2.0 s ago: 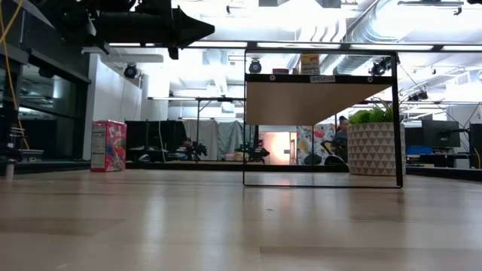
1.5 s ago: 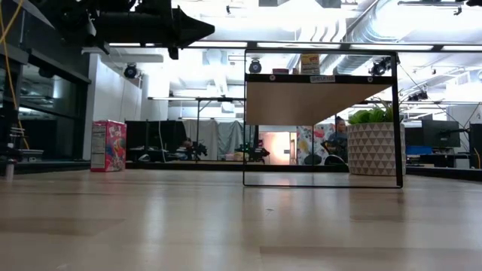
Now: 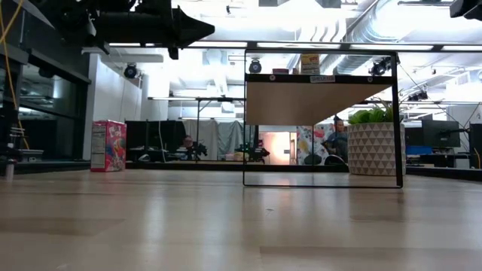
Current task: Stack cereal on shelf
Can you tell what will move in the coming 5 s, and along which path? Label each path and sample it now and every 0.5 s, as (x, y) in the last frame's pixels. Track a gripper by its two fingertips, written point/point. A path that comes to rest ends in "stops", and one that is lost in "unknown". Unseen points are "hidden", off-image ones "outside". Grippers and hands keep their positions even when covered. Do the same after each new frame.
robot's right gripper: outside outside/(477, 91) outside/(456, 78) outside outside outside outside outside outside outside outside

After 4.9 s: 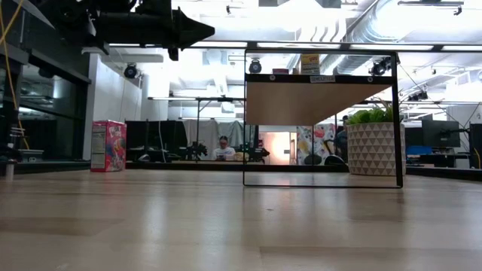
yellow cereal box: hidden hidden hidden hidden hidden hidden hidden hidden hidden (310, 22) (298, 40)
robot's left gripper: (215, 32)/(215, 32) (215, 30)/(215, 30) (215, 32)/(215, 32) (215, 32)/(215, 32) (215, 32)/(215, 32) (215, 33)/(215, 33) (215, 33)/(215, 33) (214, 33)/(214, 33) (197, 12)/(197, 12) (193, 11)/(193, 11) (193, 10)/(193, 10)
robot's right gripper: outside outside outside outside outside outside outside outside outside outside/(301, 3) (295, 40)/(305, 43)

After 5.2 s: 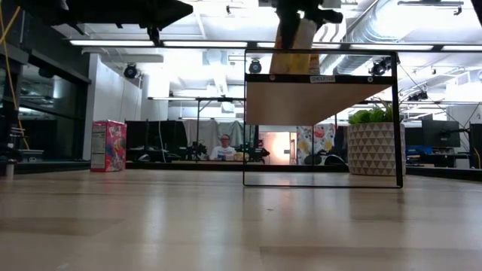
yellow cereal box: (293, 49) (292, 56) (290, 63) (289, 66) stops
robot's right gripper: (286, 53)/(296, 56) (284, 67)/(294, 69) (279, 66)/(297, 69) (281, 63)/(300, 66) (291, 43)/(309, 49) (330, 62)/(339, 63) (321, 42)/(322, 42) (296, 67)/(296, 67) (287, 86)/(287, 86) (284, 85)/(284, 85) (283, 84)/(283, 84)

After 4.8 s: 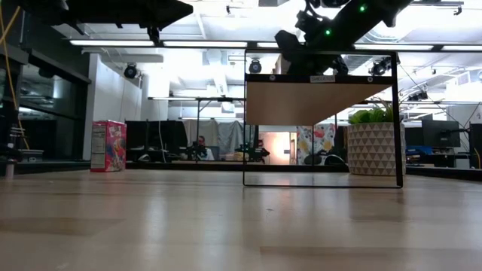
robot's left gripper: (193, 10)/(193, 10) (193, 10)/(193, 10) (193, 10)/(193, 10) (193, 8)/(193, 8) (193, 8)/(193, 8) (193, 8)/(193, 8) (193, 8)/(193, 8) (193, 14)/(193, 14) outside outside outside
robot's right gripper: (283, 83)/(283, 83) (282, 83)/(282, 83) outside outside outside outside outside outside outside outside outside

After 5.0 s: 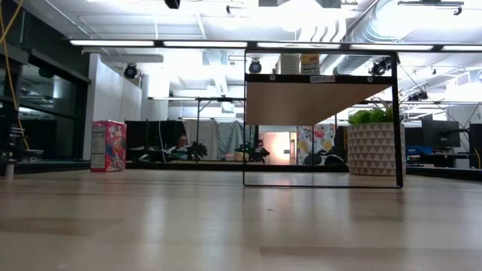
red cereal box: hidden hidden hidden hidden hidden hidden hidden hidden (334, 46) (338, 54) (332, 54)
robot's right gripper: outside outside outside outside outside outside outside outside (337, 33)/(338, 38) (341, 49)/(341, 52) (332, 41)/(333, 46)

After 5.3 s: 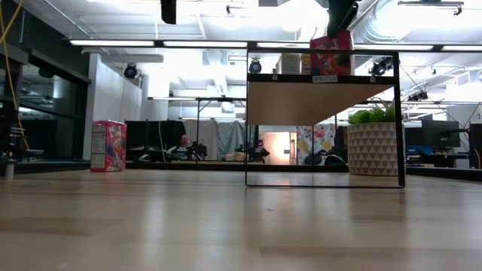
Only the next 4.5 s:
robot's right gripper: (328, 40)/(331, 47) (326, 39)/(327, 46) (329, 11)/(331, 20) (361, 33)/(361, 33) (359, 71)/(359, 71) (349, 80)/(349, 80) (349, 73)/(349, 73) (348, 63)/(348, 63) (351, 72)/(351, 72) (338, 76)/(338, 76)

